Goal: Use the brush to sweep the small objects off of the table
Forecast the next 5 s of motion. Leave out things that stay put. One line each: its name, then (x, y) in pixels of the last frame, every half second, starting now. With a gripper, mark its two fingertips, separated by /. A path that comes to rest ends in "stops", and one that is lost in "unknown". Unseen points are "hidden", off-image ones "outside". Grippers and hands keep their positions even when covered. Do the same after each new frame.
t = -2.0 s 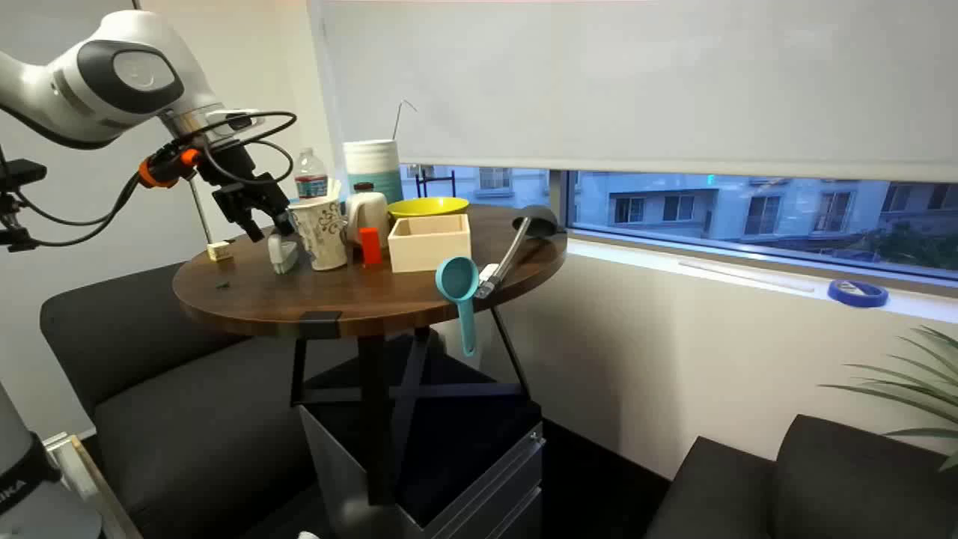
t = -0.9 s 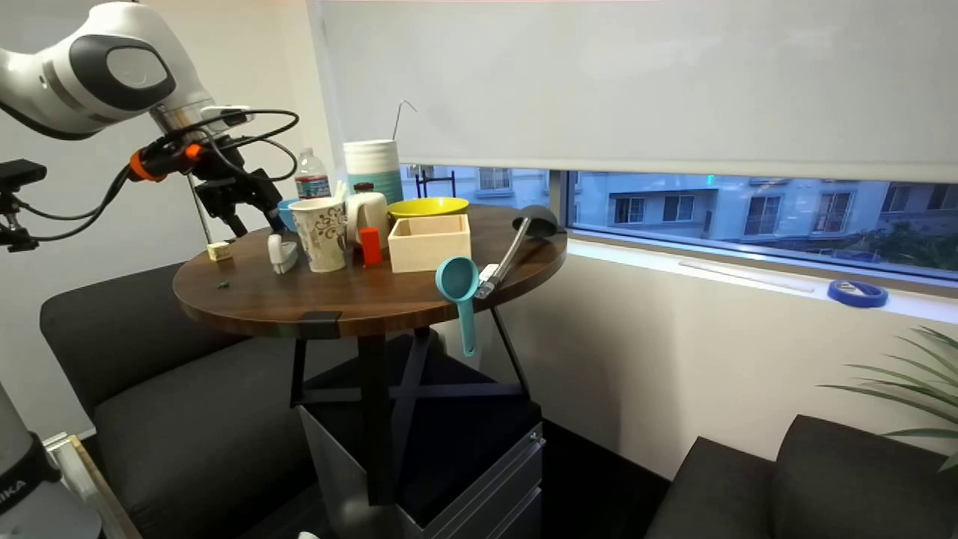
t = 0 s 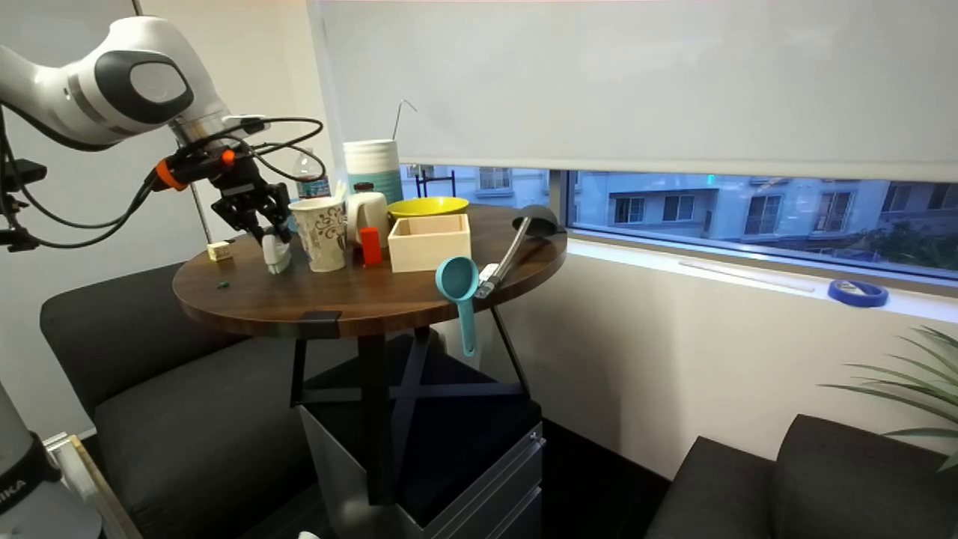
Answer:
white brush with green bristles: (277, 253) (250, 251) (257, 240) (253, 237) (250, 236) (252, 241) (254, 247) (258, 251) (258, 256) (255, 258) (247, 260)
gripper: (287, 240)/(267, 244) (280, 240)/(276, 240) (282, 227)/(279, 229) (274, 222)/(271, 224) (271, 224)/(268, 226) (269, 228)/(267, 231) (272, 233)/(270, 236) (274, 234)/(271, 237) (276, 246)/(274, 249) (271, 247)/(268, 250) (266, 252)/(263, 255)

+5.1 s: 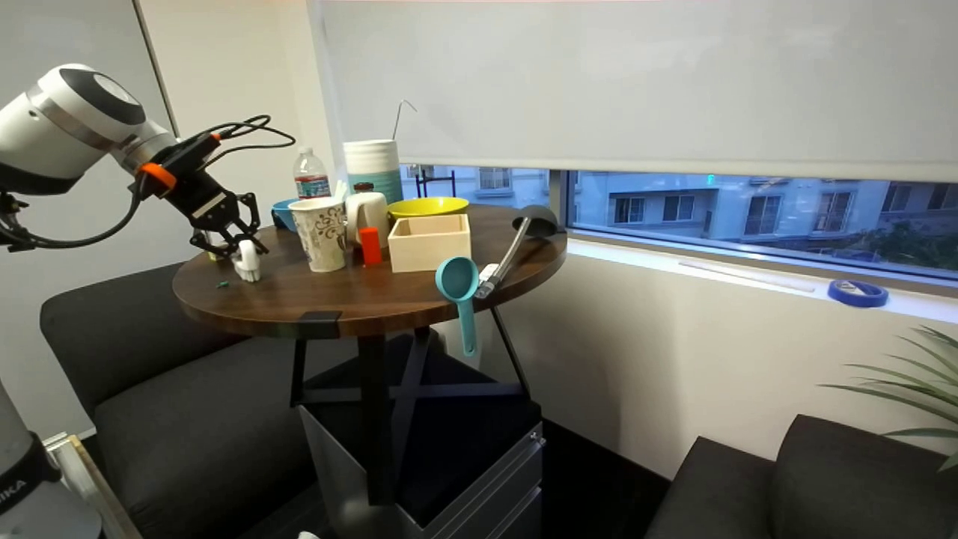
white brush with green bristles: (245, 260) (234, 264) (219, 267) (211, 269) (209, 263) (219, 247) (244, 233) (259, 244) (258, 258) (248, 258) (239, 258)
gripper: (265, 253)/(262, 256) (254, 257)/(251, 259) (240, 261)/(236, 263) (232, 264)/(227, 267) (228, 264)/(224, 266) (238, 239)/(234, 242) (261, 223)/(258, 226) (273, 235)/(270, 238) (273, 249)/(270, 252) (266, 251)/(263, 253) (255, 252)/(251, 255)

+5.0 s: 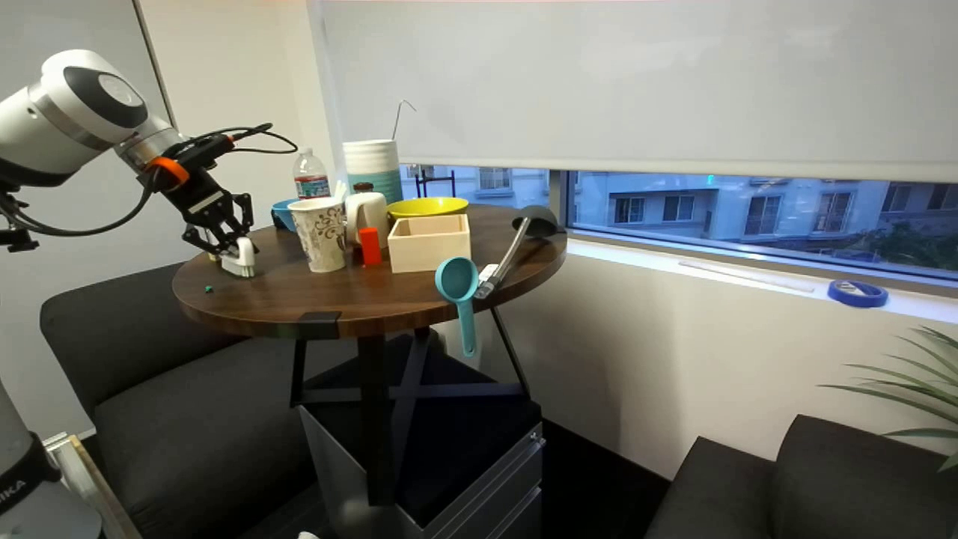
white brush with green bristles: (239, 258) (226, 262) (212, 267) (191, 273) (180, 273) (191, 255) (213, 229) (234, 233) (238, 252) (230, 264) (215, 269)
gripper: (255, 252)/(251, 255) (243, 257)/(239, 259) (232, 263)/(228, 265) (212, 270)/(207, 272) (198, 273)/(193, 275) (209, 248)/(204, 251) (231, 223)/(228, 226) (252, 226)/(249, 229) (257, 246)/(253, 248) (250, 258)/(247, 261) (236, 264)/(232, 266)

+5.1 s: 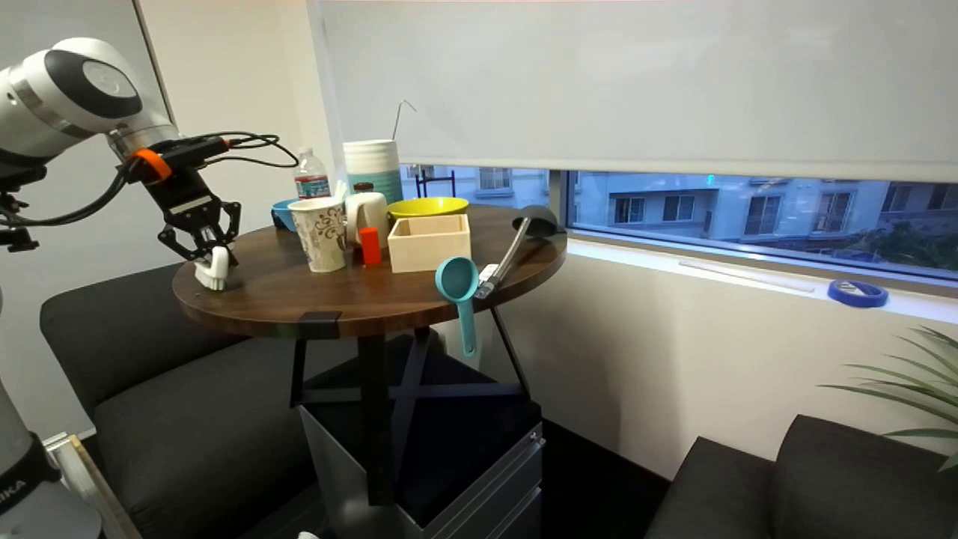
white brush with green bristles: (213, 269) (192, 277) (172, 283) (175, 269) (197, 249) (223, 248) (239, 254) (245, 257) stops
gripper: (234, 265)/(229, 267) (215, 272)/(210, 274) (197, 280)/(192, 281) (195, 271)/(190, 272) (219, 242)/(215, 244) (242, 238)/(238, 240) (259, 251)/(257, 253) (271, 233)/(251, 251) (268, 206)/(233, 238) (256, 192)/(216, 224) (242, 170)/(201, 197)

